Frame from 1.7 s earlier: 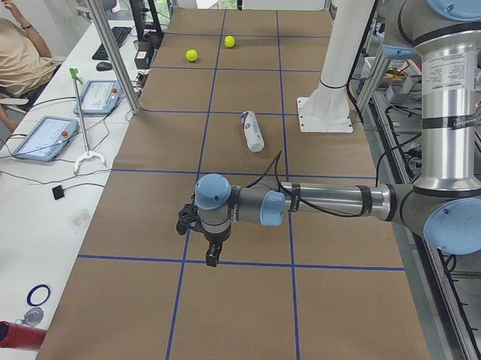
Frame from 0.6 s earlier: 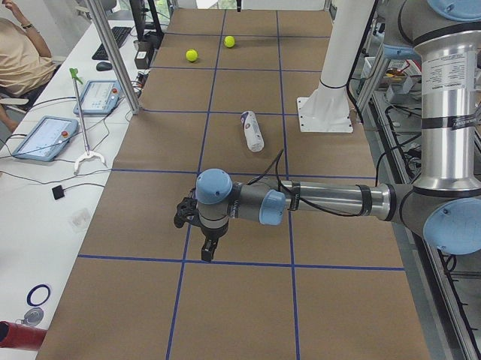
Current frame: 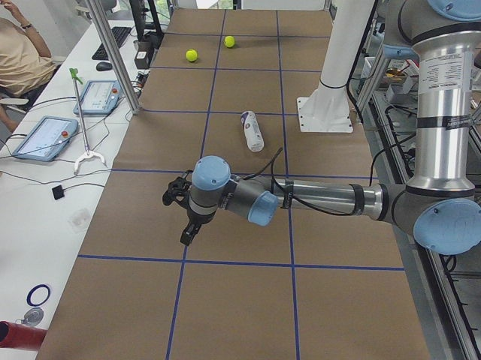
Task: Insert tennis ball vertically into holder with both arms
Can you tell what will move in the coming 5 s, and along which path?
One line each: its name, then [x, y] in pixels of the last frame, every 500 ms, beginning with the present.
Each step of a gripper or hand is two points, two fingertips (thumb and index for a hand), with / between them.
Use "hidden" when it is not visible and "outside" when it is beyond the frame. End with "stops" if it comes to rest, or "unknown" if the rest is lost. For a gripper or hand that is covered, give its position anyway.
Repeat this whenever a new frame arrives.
human hand on the right: [3, 4]/[1, 1] [9, 6]/[7, 1] [15, 8]/[13, 2] [12, 10]/[10, 3] [5, 11]/[4, 4] stops
robot's left gripper: [189, 240]/[204, 218] [180, 227]/[197, 206] [173, 208]/[192, 190] [175, 156]/[197, 147] [193, 129]/[213, 121] [214, 114]/[232, 106] [223, 105]/[240, 99] [229, 108]/[246, 104] [238, 111]/[255, 109] [243, 113]/[259, 112] [242, 117]/[259, 116]

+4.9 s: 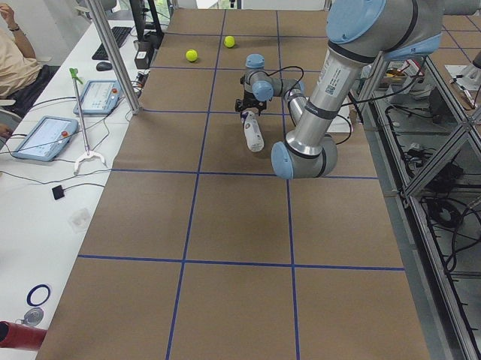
clear tennis ball can: [252, 131] [253, 131] [255, 131] [254, 124] [251, 114] [249, 105] [244, 95] [238, 84] [231, 73] [227, 73] [223, 81]
robot's left gripper: [242, 117]/[259, 116] [244, 120]/[260, 119] [245, 122]/[261, 121] [246, 122]/[261, 121] [246, 120]/[260, 119] [241, 96]/[254, 95] [232, 70]/[246, 68] [231, 48]/[245, 46] [223, 46]/[237, 44] [209, 59]/[223, 56] [212, 73]/[225, 68]

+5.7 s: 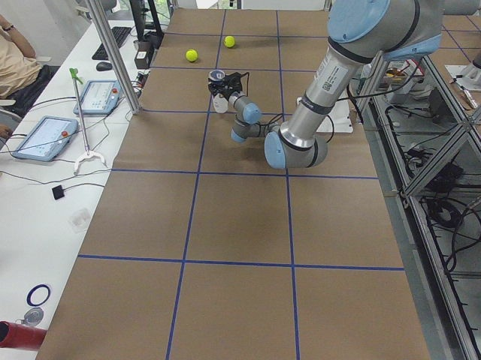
yellow tennis ball: [229, 41] [229, 41] [229, 41] [229, 41] [229, 41] [229, 41] [229, 41] [229, 41] [229, 41] [224, 41] [219, 43]
human hand on the right: [0, 18]/[0, 13] [0, 18]/[0, 13] [0, 18]/[0, 13] [0, 18]/[0, 13] [0, 18]/[0, 13] [0, 18]/[0, 13] [0, 18]/[0, 13] [0, 18]/[0, 13] [0, 16]/[0, 9] [25, 30]/[29, 27] [44, 41]/[49, 39]
robot's right gripper: [232, 7]/[232, 1] [233, 7]/[232, 1] [233, 7]/[232, 1] [232, 7]/[232, 1] [231, 15]/[231, 9] [229, 29]/[229, 23] [229, 38]/[229, 32] [230, 44]/[230, 36] [231, 46]/[231, 39] [226, 47]/[226, 41] [215, 47]/[216, 44]

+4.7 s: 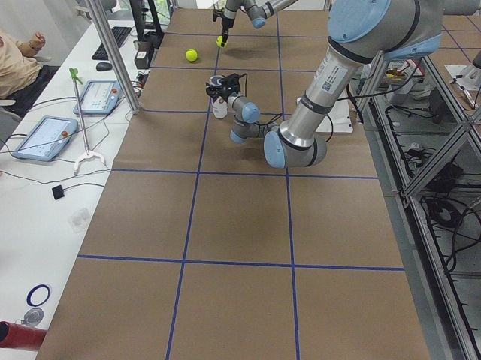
yellow tennis ball: [222, 41] [218, 44] [214, 48] [213, 53] [215, 61] [216, 69] [217, 79] [221, 96] [223, 113] stops
human hand on the right: [35, 36]/[41, 34] [47, 43]/[53, 41] [60, 51]/[65, 47] [66, 55]/[71, 51] stops
robot's right gripper: [223, 47]/[223, 42] [213, 48]/[215, 45] [211, 52]/[215, 49] [213, 59]/[219, 55] [212, 70]/[218, 65] [214, 78]/[220, 72] [214, 79]/[222, 72] [215, 78]/[224, 70] [217, 75]/[225, 66] [214, 64]/[220, 56] [208, 51]/[213, 42]

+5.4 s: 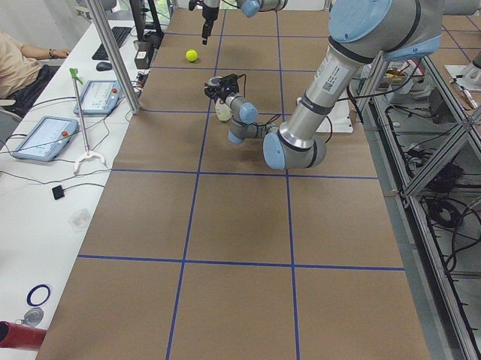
yellow tennis ball: [192, 56] [192, 56] [192, 56] [192, 56] [192, 56] [192, 56] [192, 56] [192, 56] [191, 55] [188, 52] [184, 49]
robot's left gripper: [207, 84]/[222, 79] [208, 88]/[223, 82] [210, 90]/[226, 85] [215, 91]/[231, 86] stops
robot's right gripper: [205, 43]/[208, 35] [203, 32]/[205, 24] [203, 27]/[205, 19] [200, 27]/[201, 19] [194, 34]/[195, 27] [193, 45]/[194, 38] [195, 53]/[195, 45] [192, 57]/[193, 49] [195, 63]/[195, 55] [190, 60]/[191, 54] [185, 57]/[186, 52]

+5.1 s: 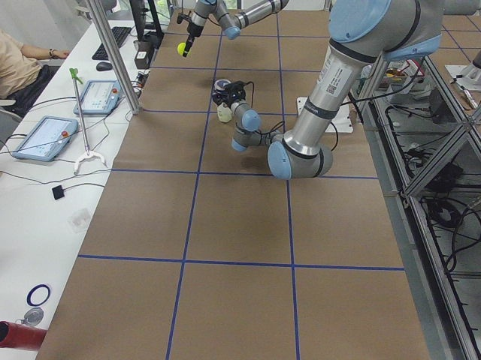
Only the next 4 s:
yellow tennis ball: [183, 49] [197, 53] [211, 58] [215, 74] [220, 89] [224, 105] stops
robot's left gripper: [216, 91]/[232, 86] [216, 90]/[232, 85] [216, 90]/[232, 85] [216, 90]/[232, 85] [216, 90]/[232, 85] [216, 90]/[232, 86] [216, 90]/[233, 85] [216, 85]/[232, 80] [214, 79]/[231, 74]
robot's right gripper: [185, 57]/[187, 53] [199, 63]/[199, 60] [215, 68]/[214, 63] [227, 73]/[226, 67] [230, 77]/[229, 70] [230, 79]/[228, 69] [229, 78]/[226, 68] [213, 57]/[212, 48] [202, 35]/[199, 26]

